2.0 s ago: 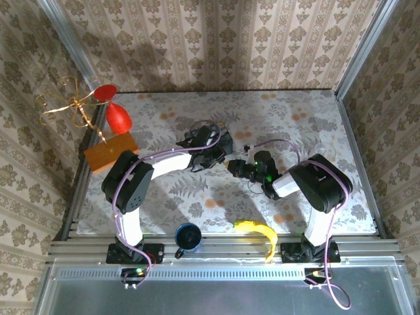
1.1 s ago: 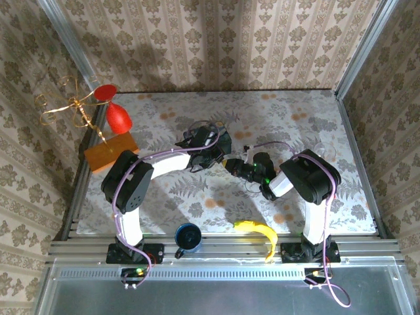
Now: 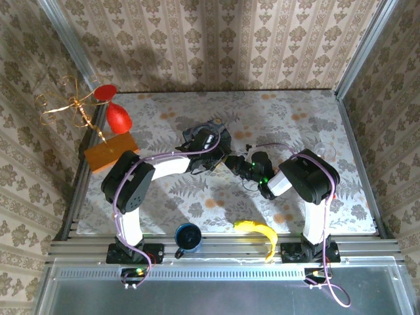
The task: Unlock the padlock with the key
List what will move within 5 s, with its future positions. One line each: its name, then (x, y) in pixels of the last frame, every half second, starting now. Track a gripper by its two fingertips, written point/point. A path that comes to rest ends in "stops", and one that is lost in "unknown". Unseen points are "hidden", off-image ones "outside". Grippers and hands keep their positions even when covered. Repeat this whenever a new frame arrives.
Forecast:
robot's left gripper: (220, 161)/(229, 152) (216, 162)/(225, 153) (217, 156)/(221, 151) (215, 159)/(224, 149) (212, 162)/(222, 151) (214, 157)/(220, 150) (216, 152)/(218, 151) stops

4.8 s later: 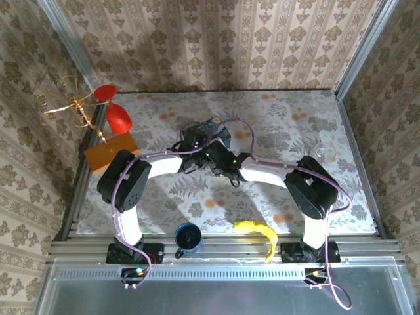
robot's left gripper: (216, 154)/(217, 153) (215, 154)/(216, 152) (214, 153)/(215, 152) (213, 153)/(214, 152) (214, 153)/(214, 152) (213, 153)/(214, 152) (213, 155)/(215, 153) (212, 159)/(218, 152) (199, 164)/(212, 148) (177, 146)/(195, 135) (174, 147)/(195, 139)
robot's right gripper: (217, 163)/(223, 160) (218, 160)/(222, 158) (218, 158)/(218, 158) (217, 158)/(217, 158) (219, 157)/(219, 157) (219, 155)/(219, 155) (222, 158)/(222, 158) (229, 157)/(230, 158) (223, 155)/(229, 157) (218, 156)/(226, 157) (216, 156)/(223, 157)

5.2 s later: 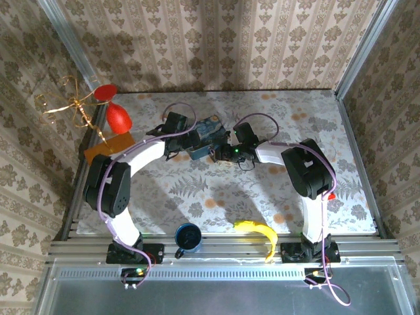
blue painted tin box: (205, 137) (205, 137) (204, 136) (207, 138) (210, 139) (212, 139) (212, 140) (213, 139) (213, 138) (217, 136) (219, 142)
small padlock: (212, 152) (211, 152) (210, 152) (213, 153) (218, 154) (221, 153) (223, 152) (225, 151) (227, 148) (232, 142) (232, 153)
small key: (214, 159) hidden hidden hidden hidden hidden hidden hidden (227, 153) hidden (231, 163)
robot's left gripper: (174, 147)/(195, 140) (171, 147)/(191, 140) (170, 147)/(190, 140) (170, 147)/(190, 140) (173, 150)/(195, 143) (179, 142)/(200, 140) (179, 145)/(196, 144) (180, 145)/(196, 144) (180, 145)/(196, 144) (180, 146)/(196, 145) (171, 149)/(188, 148)
robot's right gripper: (216, 156)/(223, 157) (212, 157)/(220, 157) (213, 159)/(214, 159) (216, 160)/(217, 160) (221, 159)/(223, 159) (223, 157)/(224, 158) (224, 155)/(225, 156) (228, 151)/(229, 151) (228, 147)/(229, 148) (231, 145)/(231, 146) (231, 159)/(232, 161)

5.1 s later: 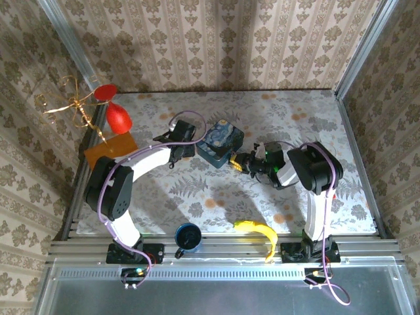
small padlock: (232, 156) (232, 157) (232, 159) (232, 158) (232, 157) (232, 157) hidden hidden hidden (235, 147) (236, 145)
robot's left gripper: (171, 149)/(188, 148) (178, 138)/(201, 140) (188, 139)/(210, 144) (189, 137)/(211, 144) (189, 137)/(211, 143) (189, 137)/(210, 143) (188, 137)/(210, 143) (188, 136)/(209, 142) (189, 137)/(210, 142) (191, 138)/(210, 142) (191, 139)/(210, 143)
robot's right gripper: (232, 160)/(232, 162) (233, 159)/(235, 162) (236, 161)/(238, 163) (229, 164)/(235, 168) (232, 163)/(240, 167) (228, 160)/(236, 163) (229, 160)/(234, 161) (233, 157)/(234, 158) (235, 156)/(236, 157) (236, 152)/(237, 153) (237, 150)/(238, 150)

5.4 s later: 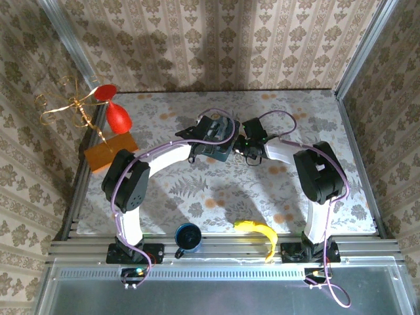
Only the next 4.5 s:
blue painted tin box: (220, 138) (220, 137) (233, 142) (239, 146) (244, 151) (244, 150) (244, 149) (244, 148) (242, 145) (239, 145)
small padlock: (236, 144) (237, 142) (247, 152) (252, 156) (257, 160) (260, 160) (261, 157) (261, 155) (260, 153) (266, 155)
robot's left gripper: (192, 139)/(209, 143) (193, 140)/(210, 143) (192, 139)/(209, 143) (181, 146)/(202, 151) (212, 143)/(233, 153) (212, 141)/(231, 149) (209, 139)/(228, 146) stops
robot's right gripper: (237, 148)/(238, 149) (239, 144)/(240, 145) (248, 155)/(249, 156) (257, 165)/(258, 166) (256, 165)/(257, 166) (261, 164)/(262, 165) (263, 162)/(264, 163) (261, 159)/(261, 160) (259, 151)/(260, 152) (272, 148)/(273, 149)

